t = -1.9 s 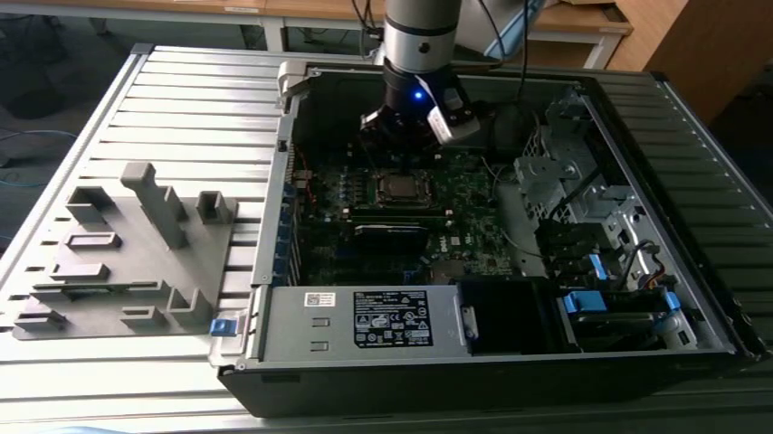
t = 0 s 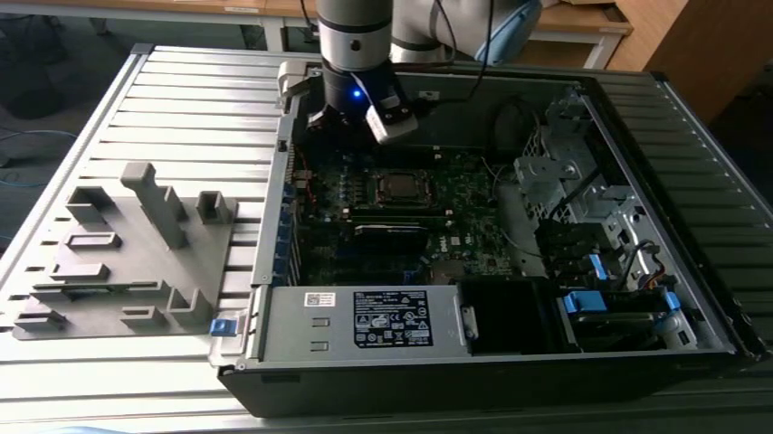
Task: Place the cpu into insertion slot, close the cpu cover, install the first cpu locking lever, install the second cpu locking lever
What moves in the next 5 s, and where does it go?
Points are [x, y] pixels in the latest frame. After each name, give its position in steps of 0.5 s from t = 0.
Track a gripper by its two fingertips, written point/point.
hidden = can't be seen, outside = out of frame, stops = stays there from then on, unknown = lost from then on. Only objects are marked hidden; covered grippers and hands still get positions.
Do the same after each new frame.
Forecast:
gripper: [363, 171]/[363, 171] [362, 171]/[362, 171] [362, 170]/[362, 170] [362, 167]/[362, 167] [362, 164]/[362, 164] [362, 163]/[362, 164] [361, 161]/[361, 161] [359, 158]/[359, 158] [357, 155]/[357, 155] [356, 152]/[356, 152] [356, 149]/[355, 149]

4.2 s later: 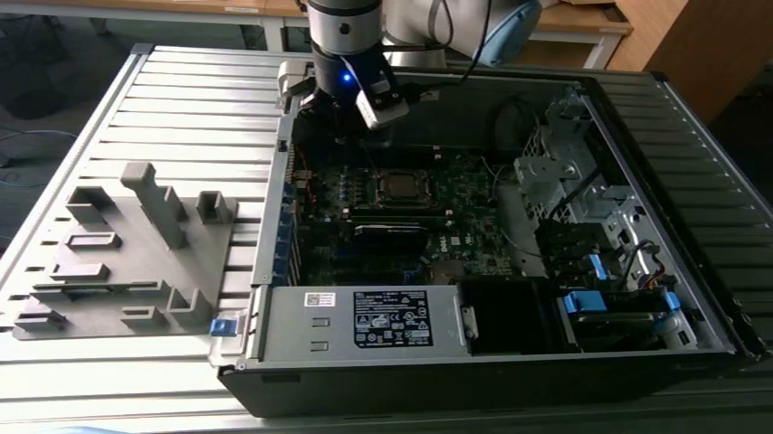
metal cpu locking lever: [365, 153] [365, 153] [365, 152] [366, 152] [366, 152] [371, 151] [377, 151] [382, 151] [386, 152] stops
gripper: [356, 154]/[356, 154] [356, 151]/[356, 151] [356, 147]/[355, 147] [356, 144]/[355, 144] [357, 144]/[357, 144] [364, 144]/[364, 144] [372, 144]/[371, 144] [379, 144]/[378, 144] [384, 144]/[384, 144] stops

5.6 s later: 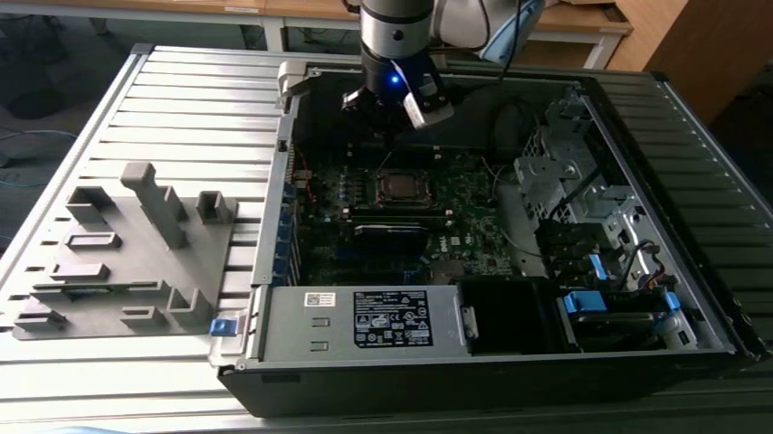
gripper: [391, 147]/[390, 147] [393, 148]/[392, 148] [394, 149]/[393, 149] [394, 150]/[394, 150] [395, 152]/[394, 152] [397, 152]/[397, 152] [400, 153]/[400, 153] [403, 154]/[402, 154] stops

